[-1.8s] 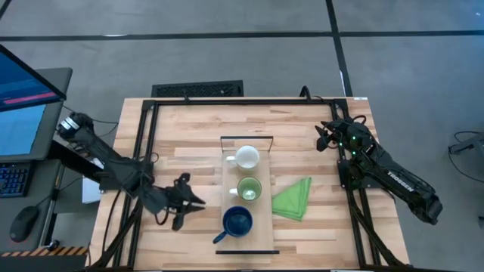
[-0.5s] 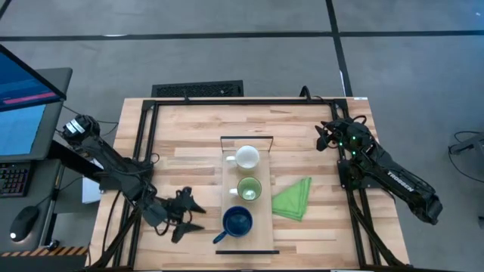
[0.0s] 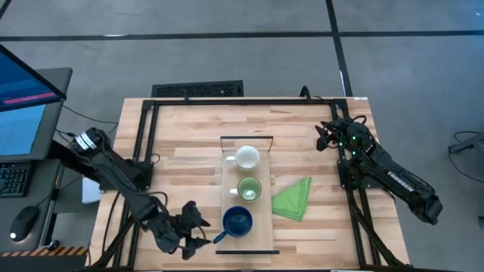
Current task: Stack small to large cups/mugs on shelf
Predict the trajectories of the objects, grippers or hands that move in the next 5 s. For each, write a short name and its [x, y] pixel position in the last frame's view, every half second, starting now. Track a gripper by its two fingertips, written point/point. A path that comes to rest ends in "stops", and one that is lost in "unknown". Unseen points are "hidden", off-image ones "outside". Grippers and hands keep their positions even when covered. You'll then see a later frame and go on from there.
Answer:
dark blue mug: [237, 222] [237, 222] [237, 222] [237, 222] [237, 221] [237, 219] [237, 219] [237, 218] [237, 217] [237, 216] [236, 212]
robot's left gripper: [211, 226]/[211, 241] [213, 229]/[215, 244] [213, 228]/[215, 243] [217, 230]/[218, 245] [218, 226]/[221, 241] [217, 218]/[221, 232] [219, 218]/[222, 232] [217, 214]/[221, 227] [217, 208]/[221, 222] [217, 207]/[221, 219] [219, 214]/[220, 217]

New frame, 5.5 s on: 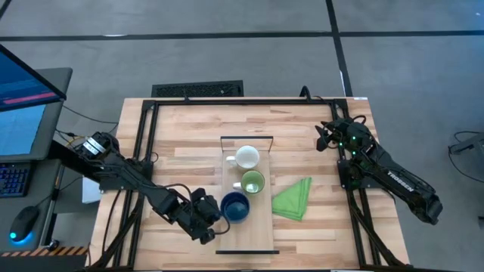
dark blue mug: [234, 208] [236, 212] [242, 215] [246, 216] [251, 216] stops
robot's left gripper: [219, 216]/[220, 219] [221, 220]/[221, 222] [226, 218]/[226, 220] [234, 216]/[234, 218] [236, 217]/[236, 219] [237, 214]/[236, 221] [238, 214]/[237, 222] [233, 201]/[232, 209] [206, 128]/[210, 135] [191, 110]/[196, 115] [182, 113]/[187, 117]
robot's right gripper: [316, 126]/[321, 122] [316, 126]/[321, 122] [316, 126]/[321, 122] [316, 126]/[321, 122] [315, 127]/[320, 123] [315, 127]/[320, 123] [315, 127]/[320, 123] [315, 127]/[320, 123] [316, 115]/[322, 111] [320, 111]/[327, 106] [325, 106]/[331, 103]

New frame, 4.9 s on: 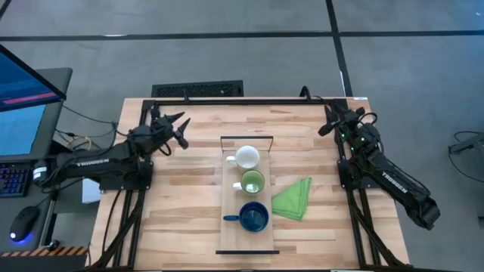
robot's left gripper: [186, 112]/[190, 117] [174, 115]/[179, 120] [170, 117]/[175, 122] stops

